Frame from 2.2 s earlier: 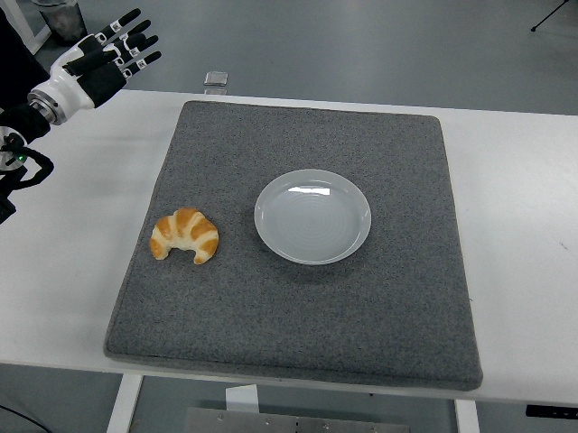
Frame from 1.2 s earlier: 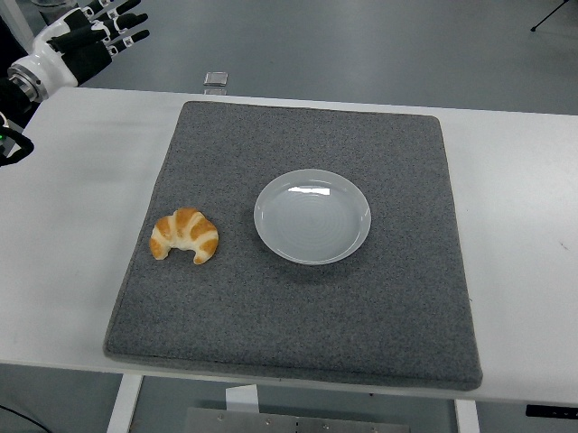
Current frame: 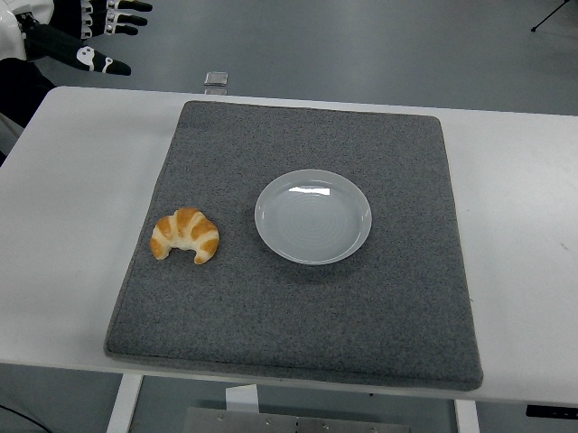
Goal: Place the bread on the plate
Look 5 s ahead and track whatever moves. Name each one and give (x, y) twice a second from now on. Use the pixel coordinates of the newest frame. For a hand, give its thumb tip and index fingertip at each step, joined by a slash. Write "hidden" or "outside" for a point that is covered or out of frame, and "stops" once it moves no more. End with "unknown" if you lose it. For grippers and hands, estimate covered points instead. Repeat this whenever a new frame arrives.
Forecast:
croissant: (184, 234) (184, 234) (184, 234) (184, 234) (183, 234) (183, 234) (183, 233) (184, 229) (184, 227) (173, 154) (175, 66)
black and white robot hand: (129, 71)/(144, 0) (134, 140)/(174, 59) (164, 203)/(200, 129) (185, 241)/(221, 174) (188, 251)/(223, 186) (188, 252)/(221, 195) (190, 252)/(220, 208) (191, 247)/(217, 216) (191, 242)/(214, 219) (178, 170)/(203, 146) (180, 85)/(210, 57)

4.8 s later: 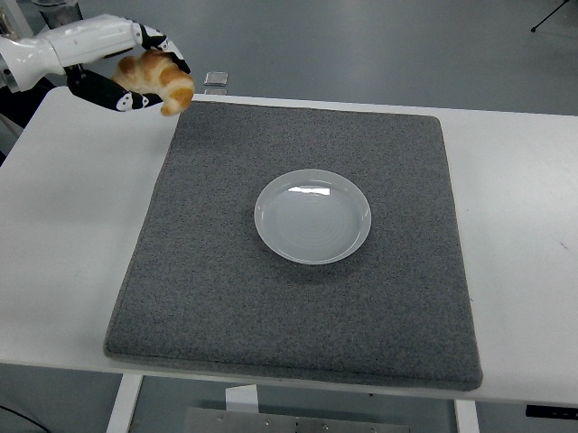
croissant: (155, 80) (208, 44) (259, 82) (269, 169) (285, 199) (291, 213) stops
black and white robot hand: (161, 98)/(189, 71) (212, 65)/(244, 35) (261, 101)/(295, 75) (270, 185)/(301, 169) (286, 211)/(314, 195) (294, 227)/(321, 210) (294, 230)/(321, 213) (289, 239)/(339, 190) (293, 169)/(329, 86) (249, 106)/(260, 17) (197, 79)/(193, 1)

